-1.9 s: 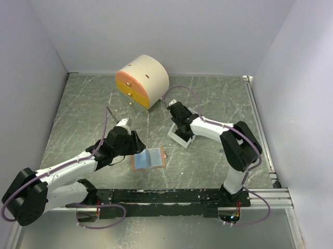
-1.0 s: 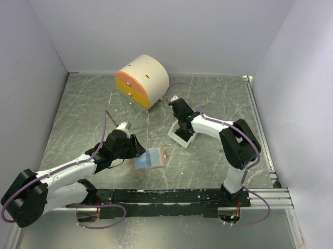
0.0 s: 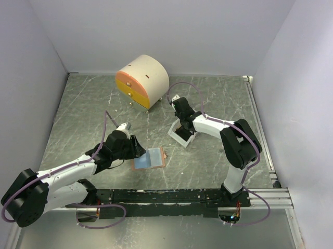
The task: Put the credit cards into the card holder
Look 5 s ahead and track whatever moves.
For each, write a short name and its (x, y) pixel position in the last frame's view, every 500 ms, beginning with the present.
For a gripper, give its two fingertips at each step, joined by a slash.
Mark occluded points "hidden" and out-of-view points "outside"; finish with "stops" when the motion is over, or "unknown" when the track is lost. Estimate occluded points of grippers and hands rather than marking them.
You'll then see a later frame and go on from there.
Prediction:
black credit card: (183, 133) (183, 133) (183, 132) (183, 131) (184, 127) (185, 111) (168, 135) (154, 147) (153, 151) (151, 153) (150, 155)
robot's left gripper: (139, 151)/(145, 150) (139, 152)/(145, 151) (139, 152)/(145, 151) (139, 152)/(145, 151) (138, 153)/(144, 152) (139, 154)/(139, 154) (137, 159)/(137, 159) stops
robot's right gripper: (191, 119)/(194, 116) (191, 119)/(195, 116) (192, 117)/(194, 116) (192, 117)/(193, 116) (192, 116)/(192, 116) (188, 112)/(189, 112) (170, 132)/(170, 132) (156, 143)/(156, 143) (155, 147)/(156, 147) (153, 150)/(153, 150) (152, 151)/(153, 151)

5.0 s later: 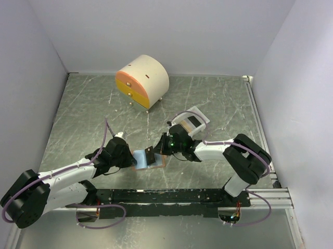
black credit card: (150, 155) (150, 156) (149, 157) (149, 158) (149, 158) (150, 158) (152, 158) (151, 158) (148, 159) (145, 159) (144, 159)
robot's right gripper: (152, 151)/(153, 151) (153, 153)/(154, 154) (153, 154)/(153, 154) (152, 154)/(153, 154) (152, 154)/(152, 154) (152, 155)/(153, 155) (153, 154)/(159, 155) (150, 155)/(155, 156) (145, 157)/(150, 158) (145, 158)/(150, 158) (154, 138)/(162, 135)

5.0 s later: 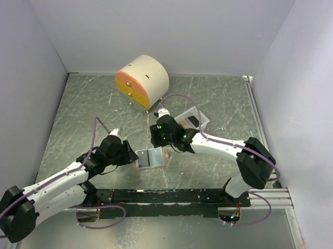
robot's left gripper: (132, 158)/(138, 157) (130, 153)/(139, 152) stops
robot's right gripper: (152, 141)/(160, 138) (178, 124)/(186, 121) (181, 126)/(189, 122) (184, 125)/(190, 121) (190, 121)/(194, 118) (192, 120)/(198, 116) (194, 118)/(199, 116) (197, 117)/(202, 114) stops

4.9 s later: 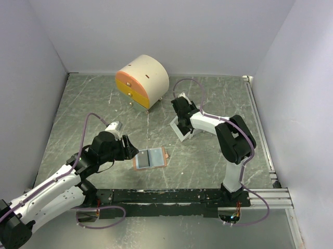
black credit card: (184, 129) (184, 128) (185, 127) (185, 125) (184, 116) (166, 129) (157, 138) (155, 141) (153, 145) (147, 152) (145, 155)
robot's left gripper: (130, 151)/(138, 150) (130, 151)/(138, 151) (130, 151)/(138, 151) (130, 152)/(139, 151) (136, 152)/(143, 151) (144, 144)/(149, 143) (149, 142)/(152, 141) (150, 142)/(151, 141) (150, 143)/(150, 143) (145, 151)/(145, 151) (142, 153)/(142, 153)
robot's right gripper: (197, 117)/(201, 115) (198, 116)/(201, 114) (198, 115)/(199, 114) (194, 114)/(195, 113) (185, 112)/(186, 112) (166, 126)/(167, 126) (160, 133)/(160, 134) (158, 136)/(159, 136) (157, 139)/(158, 139) (160, 141)/(166, 142) (160, 149)/(167, 148)

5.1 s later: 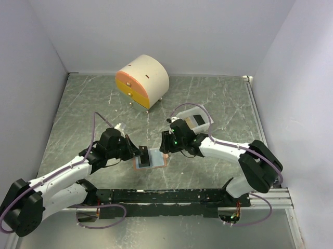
robot's right gripper: (161, 149)/(167, 148) (164, 152)/(169, 151) (164, 152)/(168, 151) (164, 153)/(168, 152) (165, 153)/(168, 153) stops

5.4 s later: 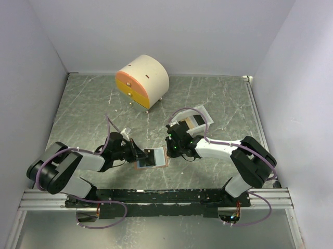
black credit card: (150, 157) (151, 157) (152, 158) (154, 159) (151, 160) (150, 160) (151, 160) (156, 161) stops
robot's left gripper: (148, 156)/(148, 156) (148, 157)/(148, 157) (150, 157)/(150, 157) (153, 158)/(154, 158) (147, 158)/(152, 156) (143, 157)/(150, 154) (146, 157)/(151, 155) (150, 160)/(154, 158) (153, 160)/(159, 158) (146, 154)/(155, 152) (128, 152)/(135, 149)

